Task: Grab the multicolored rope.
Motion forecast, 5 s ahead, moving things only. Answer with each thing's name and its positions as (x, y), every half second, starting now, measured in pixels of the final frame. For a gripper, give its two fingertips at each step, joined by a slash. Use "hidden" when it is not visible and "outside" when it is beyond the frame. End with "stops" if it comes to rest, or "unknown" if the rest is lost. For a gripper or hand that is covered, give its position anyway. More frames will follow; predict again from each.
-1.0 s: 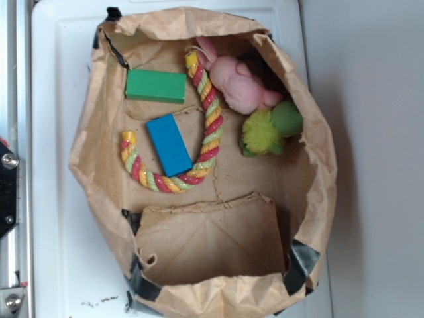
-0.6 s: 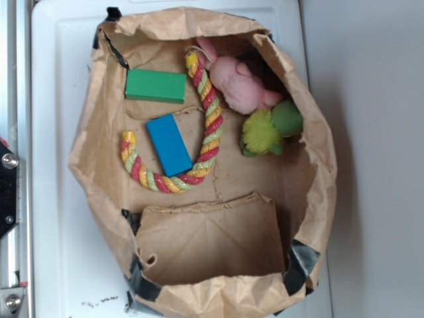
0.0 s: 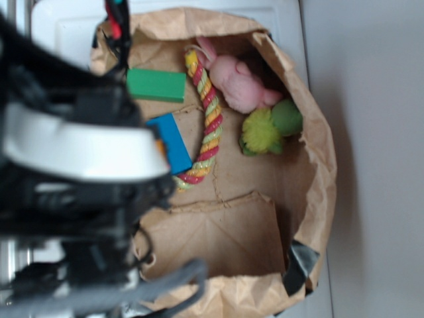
black robot gripper: (89, 159)/(149, 176) (158, 133)/(214, 150) (201, 121)/(255, 140) (211, 112)/(263, 132) (205, 110)/(255, 129) (204, 110)/(254, 129) (206, 112)/(254, 130) (209, 115)/(256, 133) (213, 119)/(257, 135) (219, 121)/(258, 138) (205, 124)/(242, 140)

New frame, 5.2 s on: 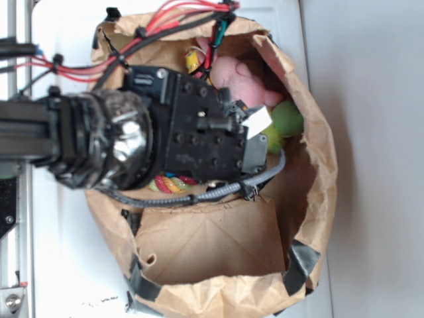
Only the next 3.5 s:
multicolored twisted rope: (184, 140) (183, 140) (182, 141) (179, 140) (170, 136) (160, 126) (161, 139) (176, 176)
black robot gripper: (197, 125)/(235, 141) (202, 125)/(226, 136) (207, 130)/(225, 138) (204, 130)/(220, 137) (194, 123)/(211, 130) (182, 108)/(201, 116) (181, 126)/(202, 134) (191, 168)/(216, 177)

